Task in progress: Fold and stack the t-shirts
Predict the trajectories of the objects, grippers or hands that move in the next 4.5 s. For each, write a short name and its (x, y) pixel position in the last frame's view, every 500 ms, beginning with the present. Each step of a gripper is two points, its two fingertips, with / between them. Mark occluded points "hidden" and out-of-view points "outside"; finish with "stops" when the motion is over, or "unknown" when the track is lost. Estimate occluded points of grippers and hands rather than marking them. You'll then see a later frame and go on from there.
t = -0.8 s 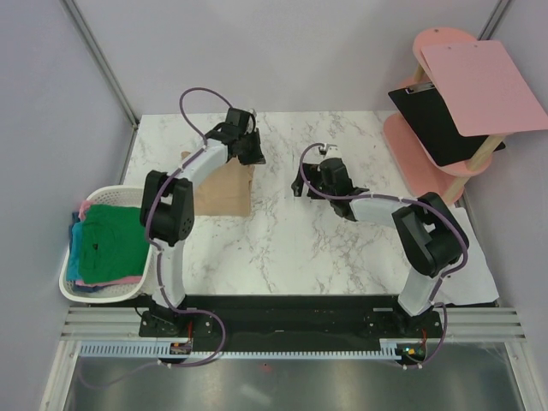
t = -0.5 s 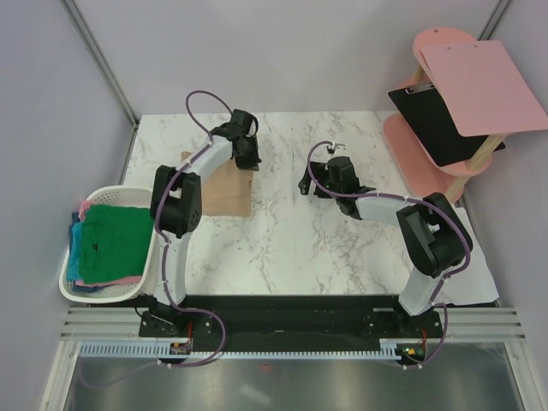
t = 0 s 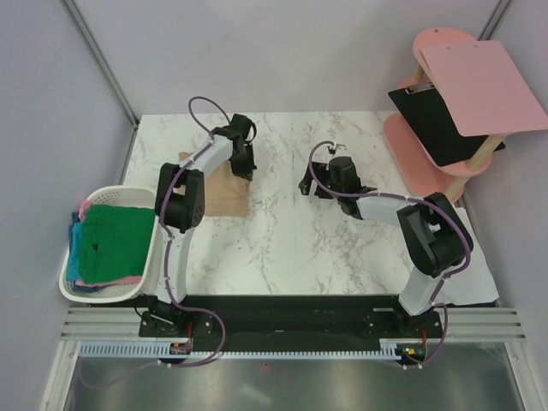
folded tan t-shirt: (214, 185) (191, 187) (184, 187) (184, 187) (184, 187) (184, 187) (181, 174) (178, 166) stops
robot's left gripper: (251, 179)/(251, 179) (221, 179)/(221, 179) (210, 179)/(210, 179) (213, 183)/(213, 183) (193, 218)/(193, 218) (188, 230)/(188, 230) (179, 210)/(179, 210) (165, 200)/(165, 200) (209, 176)/(233, 175) (225, 202)/(252, 201)
robot's right gripper: (301, 185)/(324, 187) (299, 187)/(321, 189) (299, 191)/(321, 194) (298, 191)/(320, 193) (297, 192)/(319, 194) (300, 190)/(321, 193) (300, 190)/(321, 192) (300, 191)/(321, 193) (309, 194)/(332, 195) (339, 192)/(365, 196)

